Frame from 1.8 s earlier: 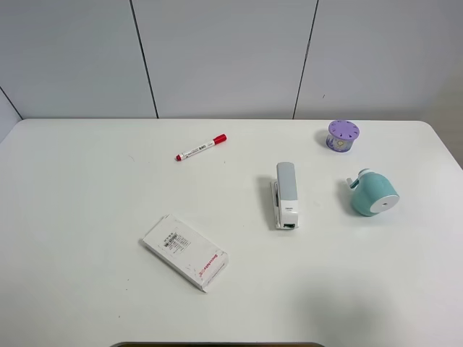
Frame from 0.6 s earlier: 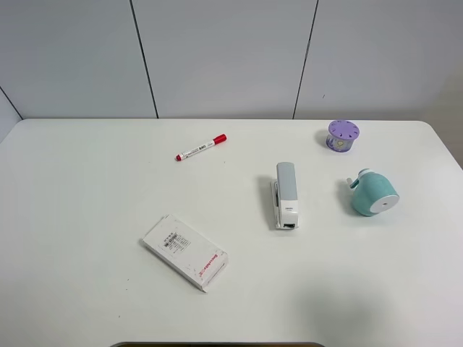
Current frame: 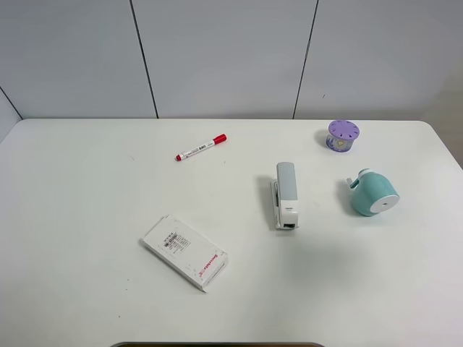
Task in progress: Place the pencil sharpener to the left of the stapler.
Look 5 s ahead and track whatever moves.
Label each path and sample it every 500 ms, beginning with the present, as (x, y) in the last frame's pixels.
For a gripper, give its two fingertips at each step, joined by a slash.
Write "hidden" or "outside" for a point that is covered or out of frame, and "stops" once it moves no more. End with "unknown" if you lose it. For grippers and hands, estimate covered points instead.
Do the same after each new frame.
teal pencil sharpener: (374, 193) (374, 193) (374, 193) (374, 193) (374, 193) (374, 193) (374, 193) (374, 193) (374, 193) (374, 193) (375, 184)
black robot gripper: outside (420, 132)/(462, 126) (407, 144)/(451, 138) (384, 165)/(429, 159) (361, 187)/(407, 180) (354, 197)/(398, 189) (348, 205)/(392, 195) (348, 209)/(389, 198) (352, 208)/(388, 198) (352, 208)/(388, 198) (352, 198)/(390, 189)

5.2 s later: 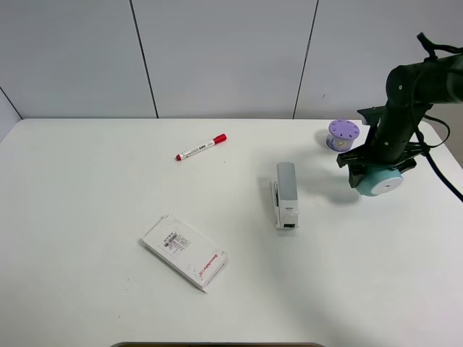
teal pencil sharpener: (377, 174) (362, 135) (347, 96) (272, 119) (240, 160) (234, 183) (234, 196) (234, 205) (234, 205) (230, 207) (230, 207)
black robot gripper: (353, 188)/(392, 179) (336, 147)/(378, 138) (318, 107)/(364, 97) (245, 133)/(285, 120) (217, 178)/(252, 163) (213, 202)/(245, 186) (215, 216)/(246, 198) (217, 224)/(246, 206) (217, 224)/(246, 206) (213, 224)/(245, 203) (213, 224)/(245, 203)

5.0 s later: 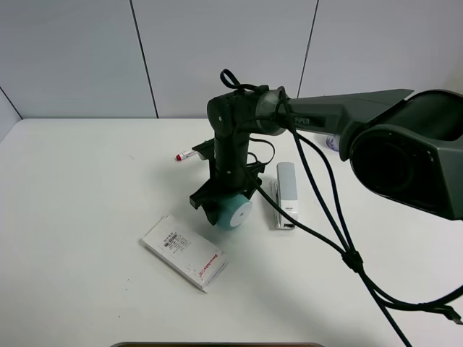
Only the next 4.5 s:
black robot gripper: (213, 224)/(245, 203) (207, 211)/(241, 191) (201, 185)/(238, 166) (215, 144)/(260, 126) (264, 129)/(319, 111) outside outside outside outside outside

